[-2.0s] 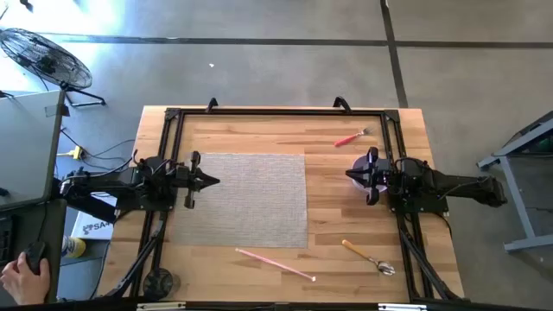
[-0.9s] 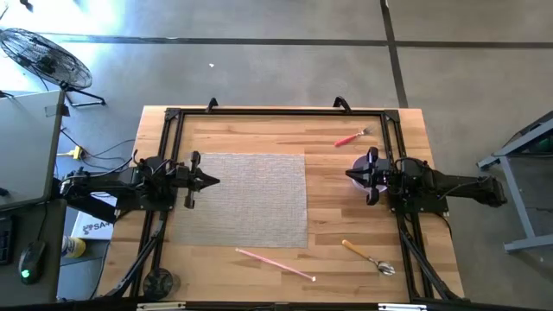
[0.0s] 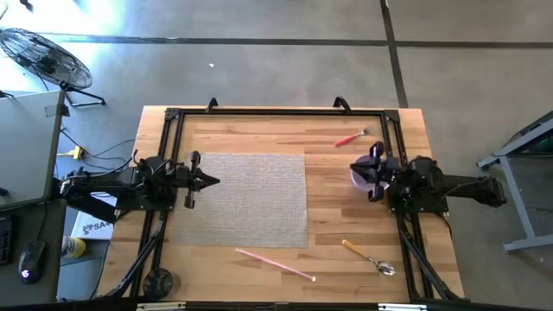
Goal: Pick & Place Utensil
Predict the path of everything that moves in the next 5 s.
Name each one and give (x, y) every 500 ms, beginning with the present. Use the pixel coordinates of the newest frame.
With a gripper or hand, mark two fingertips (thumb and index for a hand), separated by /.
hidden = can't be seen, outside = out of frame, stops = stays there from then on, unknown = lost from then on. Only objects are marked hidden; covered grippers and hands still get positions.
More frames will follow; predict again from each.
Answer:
robot's right gripper: (350, 166)/(350, 165) (353, 154)/(354, 153) (337, 151)/(337, 150) (349, 166)/(351, 165) (352, 173)/(361, 170) (349, 179)/(357, 177) (349, 178)/(353, 177) (353, 180)/(356, 179) (352, 177)/(355, 177) (354, 178)/(355, 178) (347, 175)/(348, 175)

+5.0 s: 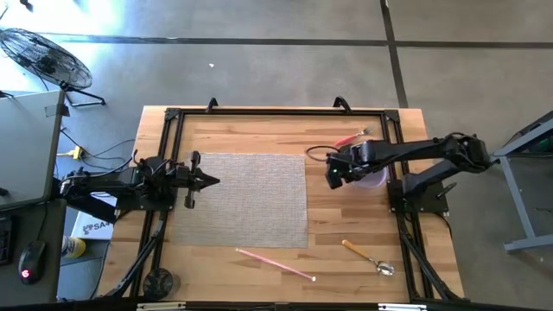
purple bowl: (368, 168) (331, 165) (280, 174) (247, 187) (238, 189) stops
robot's right gripper: (347, 175)/(348, 175) (314, 178)/(314, 178) (278, 191)/(279, 190) (257, 203)/(257, 202) (255, 205)/(255, 205) (254, 202)/(253, 201) (254, 202)/(253, 202) (253, 203)/(253, 202) (251, 205)/(251, 204) (252, 207)/(248, 199) (252, 200)/(250, 190)

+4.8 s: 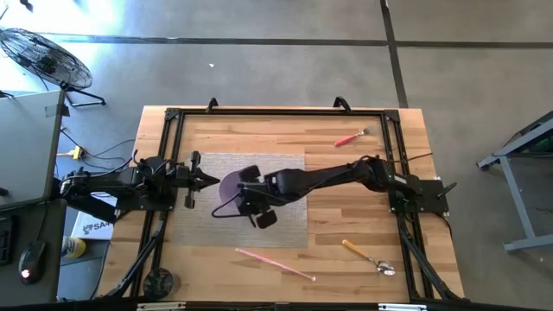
pink-handled fork: (353, 137) (353, 137) (353, 137) (353, 137) (353, 137) (352, 138) (352, 143) (349, 147) (333, 152) (318, 157) (310, 160)
hand on the right: outside outside outside outside (364, 309)/(369, 304) (366, 308)/(371, 293) outside outside outside outside outside
robot's right gripper: (248, 203)/(245, 194) (271, 195)/(271, 185) (302, 187)/(303, 180) (337, 159)/(339, 153) (356, 142)/(356, 136) (353, 140)/(353, 135) (351, 142)/(351, 140) (346, 153)/(346, 150) (331, 161)/(331, 158) (312, 159)/(313, 158) (310, 161)/(311, 159)

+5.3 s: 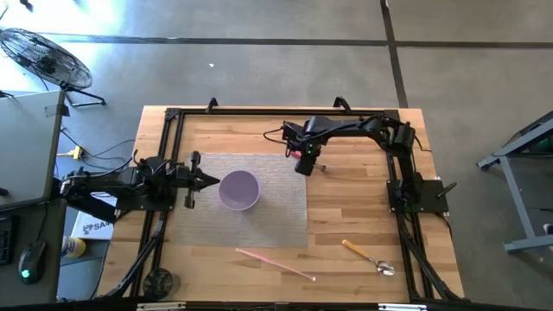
pink-handled fork: (308, 161) (310, 161) (309, 162) (309, 162) (310, 159) (265, 164) (245, 168) (227, 177) (228, 183) (230, 189) (230, 189)
robot's right gripper: (309, 162)/(310, 158) (309, 164)/(312, 159) (308, 164)/(310, 160) (308, 163)/(309, 161) (305, 159)/(306, 156) (264, 167)/(265, 164) (237, 170)/(238, 167) (226, 179)/(227, 176) (227, 185)/(228, 181) (229, 185)/(230, 180) (264, 194)/(265, 189)

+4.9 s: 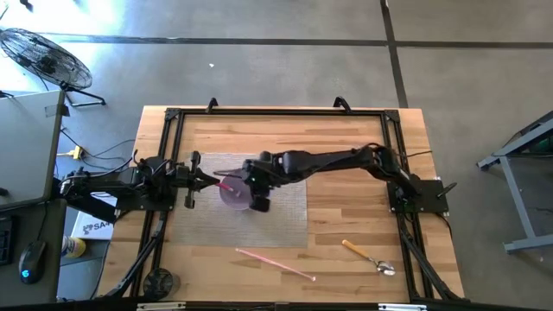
yellow-handled spoon: (369, 257) (369, 257) (369, 257) (369, 257) (368, 258) (359, 255) (338, 241) (334, 234) (328, 225) (311, 206) (279, 185)
robot's right gripper: (252, 189)/(254, 185) (311, 224)/(314, 220) (363, 258)/(368, 253) (367, 260)/(372, 256) (365, 258)/(369, 254) (362, 255)/(364, 253) (335, 237)/(337, 236) (332, 227)/(336, 225) (327, 219)/(329, 218) (309, 204)/(311, 203) (275, 182)/(277, 181)

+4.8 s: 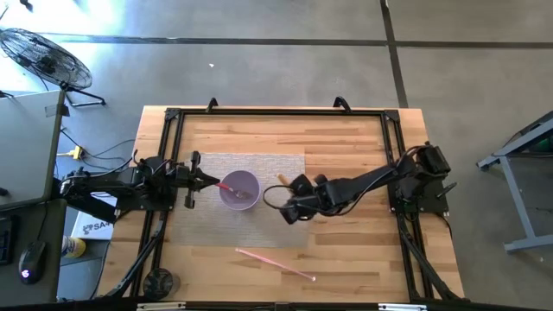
yellow-handled spoon: (296, 196) (254, 168) (232, 175) (231, 183) stops
robot's left gripper: (220, 182)/(220, 182) (220, 182)/(220, 182) (220, 181)/(220, 181) (220, 181)/(220, 181) (220, 181)/(220, 181) (220, 181)/(220, 181) (219, 181)/(219, 181) (215, 186)/(215, 186) (205, 206)/(205, 206) (187, 225)/(187, 225) (168, 251)/(168, 251)
robot's right gripper: (292, 197)/(294, 195) (252, 170)/(254, 168) (229, 177)/(231, 175) (228, 183)/(230, 180) (225, 187)/(228, 181) (247, 206)/(248, 200) (257, 220)/(256, 213) (261, 200)/(260, 193) (270, 195)/(270, 188) stops

